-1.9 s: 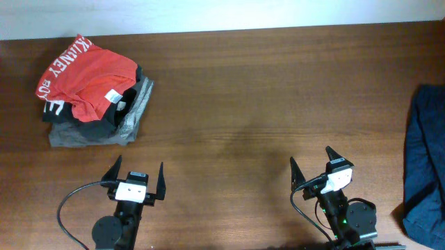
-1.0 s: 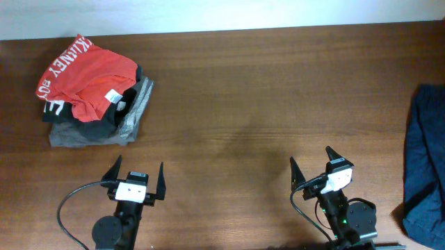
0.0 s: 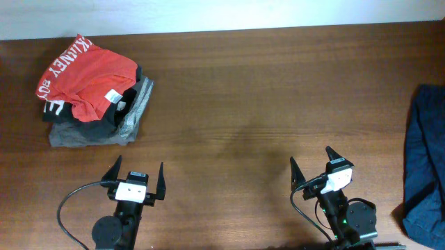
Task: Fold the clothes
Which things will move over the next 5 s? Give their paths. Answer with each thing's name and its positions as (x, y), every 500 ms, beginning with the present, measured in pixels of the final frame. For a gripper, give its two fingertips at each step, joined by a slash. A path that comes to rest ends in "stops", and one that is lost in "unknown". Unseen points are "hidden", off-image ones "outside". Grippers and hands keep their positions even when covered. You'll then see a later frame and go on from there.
robot's left gripper: (121, 157)/(159, 163) (121, 157)/(159, 163) (121, 157)/(159, 163) (121, 157)/(159, 163) (126, 155)/(164, 163) (121, 147)/(163, 160) (128, 112)/(164, 119) (133, 90)/(168, 98) (134, 87)/(169, 95) (134, 83)/(168, 92) (133, 82)/(168, 91)
robot's right gripper: (293, 157)/(327, 148) (293, 157)/(327, 148) (293, 157)/(327, 148) (293, 157)/(327, 148) (290, 159)/(323, 147) (302, 152)/(341, 136) (273, 134)/(303, 122) (324, 83)/(354, 94) (405, 122)/(411, 131) (407, 127)/(424, 148) (411, 141)/(411, 142)

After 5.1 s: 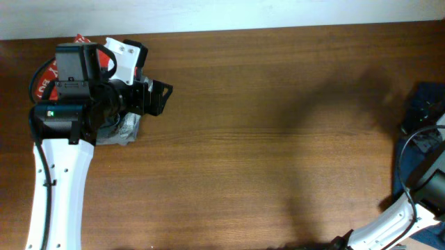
navy blue shorts: (431, 164) (332, 139) (284, 138) (284, 138) (284, 138) (284, 138) (284, 138) (285, 139) (258, 126) (238, 123) (234, 124)
robot's left gripper: (133, 81)/(168, 89) (132, 74)/(167, 84) (128, 68)/(165, 77) (136, 70)/(171, 78) (159, 68)/(190, 79) (200, 73)/(219, 81) (205, 84)/(217, 89) (215, 92)/(215, 92) (193, 65)/(193, 65) (165, 75)/(165, 75) (164, 74)/(164, 74)
robot's right gripper: (403, 136)/(403, 136) (296, 96)/(296, 96) (231, 150)/(234, 144) (232, 147)/(237, 137) (342, 112)/(361, 123) (349, 119)/(367, 134) (344, 125)/(361, 139) (344, 124)/(362, 137) (344, 125)/(361, 138) (309, 135)/(327, 143) (332, 107)/(332, 107)

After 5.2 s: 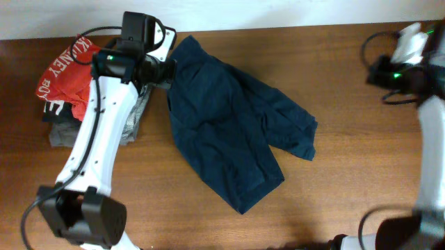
navy blue shorts: (234, 124) (228, 124) (228, 124) (228, 124) (228, 124) (227, 124) (236, 124) (254, 126) (264, 126) stops
robot's left gripper: (161, 71)/(161, 71) (156, 66)/(160, 68) (169, 55)/(190, 60) (180, 48)/(197, 53) (194, 56)/(194, 56) (170, 43)/(181, 45) (161, 61)/(188, 68) (187, 57)/(212, 66) (200, 66)/(218, 73) (208, 77)/(215, 80) (191, 67)/(211, 74)
robot's right gripper: (373, 66)/(373, 66) (311, 110)/(326, 116) (313, 128)/(313, 128) (319, 136)/(323, 138) (319, 135)/(323, 137) (299, 131)/(301, 131) (319, 127)/(319, 127) (347, 105)/(354, 109) (334, 111)/(340, 116) stops

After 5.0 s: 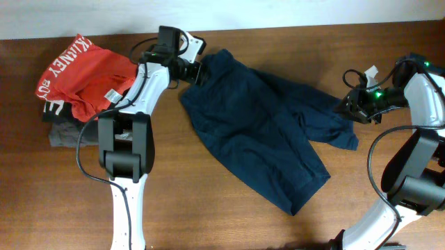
navy blue shorts: (264, 126) (264, 126) (263, 125) (255, 125) (245, 126) (197, 124) (217, 83) (220, 78) (200, 82) (206, 78) (241, 91)
robot's left gripper: (191, 67)/(211, 74) (205, 77)/(211, 79) (197, 74)/(197, 74) (171, 70)/(171, 70) (164, 58)/(164, 58) (153, 40)/(153, 40) outside outside outside outside outside
robot's right gripper: (333, 110)/(339, 115) (333, 110)/(339, 115) (333, 108)/(339, 113) (312, 130)/(321, 135) (324, 117)/(324, 117) (354, 82)/(355, 83) (287, 107)/(301, 109) (272, 115)/(287, 114) (233, 130)/(245, 123) (251, 118)/(252, 118) (346, 92)/(347, 92)

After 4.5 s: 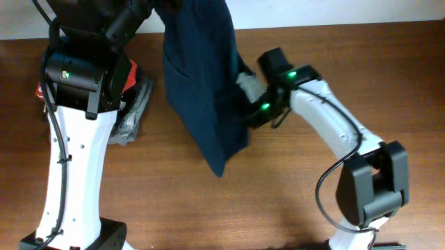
navy blue shorts: (206, 78) (241, 91) (276, 104) (291, 110) (291, 110) (289, 108) (278, 112) (266, 118) (263, 119) (262, 115) (267, 94)
robot's left gripper: outside outside (177, 51)/(189, 58) (205, 121)/(216, 123) (209, 142)/(220, 145) (219, 145)/(219, 145) (196, 98)/(196, 98) (194, 91)/(194, 91) (192, 92)/(192, 92) (186, 91)/(186, 91) (146, 64)/(146, 64)
robot's right gripper: (251, 118)/(252, 118) (346, 92)/(347, 92) (349, 93)/(362, 95) (353, 104)/(381, 114) (361, 106)/(388, 118) (361, 106)/(387, 119) (339, 126)/(362, 137) (295, 165)/(311, 172) (299, 164)/(309, 167) (296, 157)/(296, 157) (391, 65)/(391, 65)

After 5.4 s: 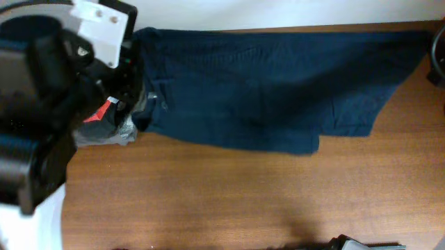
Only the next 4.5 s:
navy blue shorts: (271, 86) (272, 95) (274, 91) (285, 43) (298, 66) (285, 107) (257, 99) stops
robot's left gripper: (134, 47)/(134, 47) (95, 38)/(95, 38) (158, 8)/(158, 8) outside outside (182, 5)/(182, 5) (180, 17)/(211, 31) (155, 51)/(189, 65) (156, 96)/(185, 106) (172, 122)/(172, 122)
robot's right gripper: (432, 39)/(432, 39) outside (436, 38)/(437, 38) outside outside (439, 19)/(439, 19) (361, 32)/(378, 41) (376, 70)/(393, 80) (322, 121)/(339, 128) (324, 141)/(327, 142)

